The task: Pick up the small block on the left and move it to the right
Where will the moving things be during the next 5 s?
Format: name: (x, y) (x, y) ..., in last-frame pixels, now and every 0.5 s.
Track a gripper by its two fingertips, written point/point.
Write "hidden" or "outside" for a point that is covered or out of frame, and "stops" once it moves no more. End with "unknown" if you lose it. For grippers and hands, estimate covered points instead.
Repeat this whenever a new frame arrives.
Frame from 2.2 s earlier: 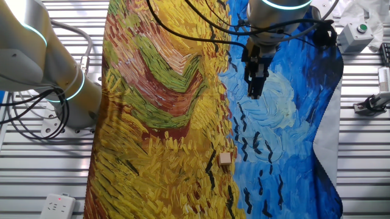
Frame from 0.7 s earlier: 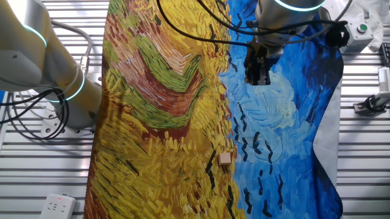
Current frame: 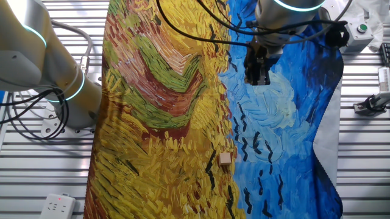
gripper: (248, 82)/(248, 82) (248, 82)/(248, 82) (247, 82)/(247, 82) (248, 82)/(248, 82) (248, 83)/(248, 83) (245, 89)/(245, 89) (234, 111)/(234, 111) (233, 138)/(233, 138) (235, 140)/(235, 140) (234, 140)/(234, 140) (232, 140)/(232, 140)

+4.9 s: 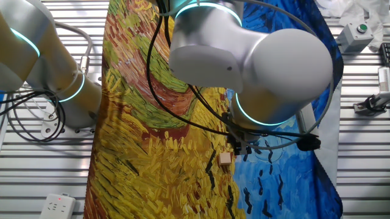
gripper: (232, 140)/(232, 140) (232, 140)/(232, 140) (232, 140)/(232, 140) (232, 140)/(232, 140) (232, 140)/(232, 140) (232, 140)/(232, 140) (229, 144)/(229, 144) (219, 155)/(219, 155) (216, 163)/(216, 163) (223, 162)/(223, 162) (229, 163)/(229, 163)

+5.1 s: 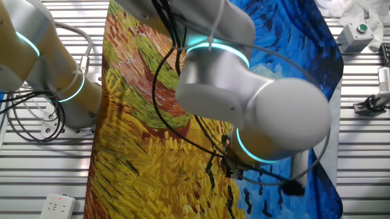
gripper: (229, 162)/(229, 162) (230, 162)/(230, 162) (229, 163)/(229, 163) (228, 159)/(228, 159) (225, 156)/(225, 156) (225, 157)/(225, 157) (225, 158)/(225, 158) (225, 157)/(225, 158) (226, 153)/(225, 163) (227, 147)/(225, 171) (226, 147)/(224, 173)

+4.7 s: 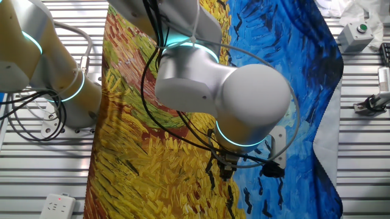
gripper: (226, 147)/(224, 172) (226, 148)/(224, 173) (225, 151)/(223, 170) (224, 155)/(223, 167) (224, 155)/(223, 167) (224, 155)/(223, 167) (224, 155)/(223, 167) (225, 155)/(224, 163) (224, 144)/(223, 154) (224, 146)/(223, 155) (225, 147)/(224, 156)

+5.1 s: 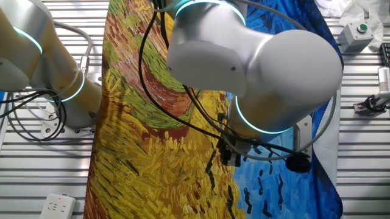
gripper: (225, 147)/(224, 156) (227, 148)/(226, 158) (229, 144)/(228, 153) (232, 139)/(231, 148) (239, 131)/(238, 139) stops

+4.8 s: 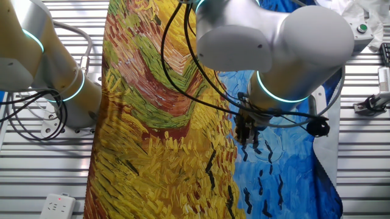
small wooden block: (239, 135) (240, 138) (240, 138) (241, 133) (245, 123) (247, 115) (257, 105) (266, 98) (271, 95) (276, 91) (280, 86)
gripper: (239, 130)/(239, 138) (239, 130)/(239, 138) (239, 130)/(239, 138) (240, 128)/(240, 136) (243, 114)/(243, 123) (249, 110)/(249, 118) (259, 103)/(258, 110) (266, 96)/(265, 103) (271, 92)/(270, 100) (276, 89)/(275, 96) (282, 83)/(281, 91)

